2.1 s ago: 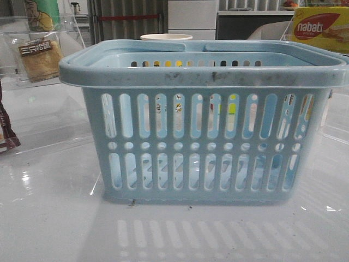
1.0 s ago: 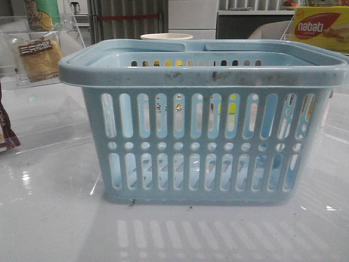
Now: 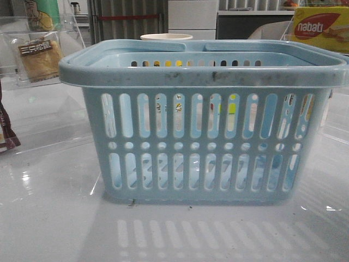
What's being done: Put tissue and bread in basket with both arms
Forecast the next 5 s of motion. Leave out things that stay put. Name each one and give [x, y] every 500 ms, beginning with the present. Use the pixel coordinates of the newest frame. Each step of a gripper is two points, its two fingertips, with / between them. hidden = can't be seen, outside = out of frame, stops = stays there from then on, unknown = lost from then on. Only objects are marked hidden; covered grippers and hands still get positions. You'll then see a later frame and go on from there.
small black tissue pack: hidden hidden hidden hidden hidden hidden hidden [239, 7] [242, 103] [244, 158] [244, 159]
right gripper: outside outside outside outside outside outside outside outside outside [220, 30]/[263, 30] [279, 5]/[323, 6]

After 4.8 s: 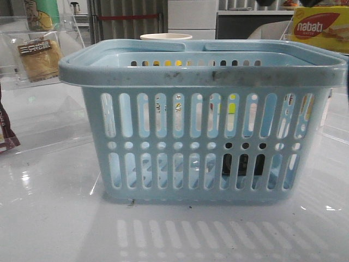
bread in clear wrapper: [38, 57] [38, 57] [38, 55] [38, 54] [40, 54] [38, 12] [120, 3] [195, 61] [184, 126] stops
left gripper: outside outside outside [4, 52]/[43, 50] [17, 50]/[33, 49] outside outside [176, 47]/[183, 45] [165, 60]/[194, 65] outside outside
right gripper: [264, 5]/[308, 7] [300, 5]/[344, 6] [300, 5]/[344, 6] [300, 5]/[344, 6] [300, 5]/[344, 6] [300, 5]/[344, 6] [300, 5]/[344, 6] [300, 5]/[344, 6] [300, 5]/[344, 6] [300, 5]/[344, 6] [310, 8]/[345, 8]

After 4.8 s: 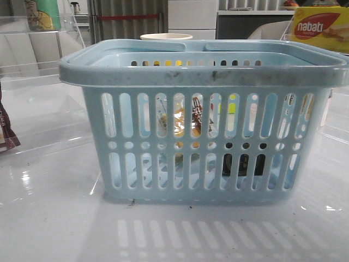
right gripper: [300, 5]/[344, 6] [323, 11]/[347, 12] outside outside outside outside outside outside outside outside outside

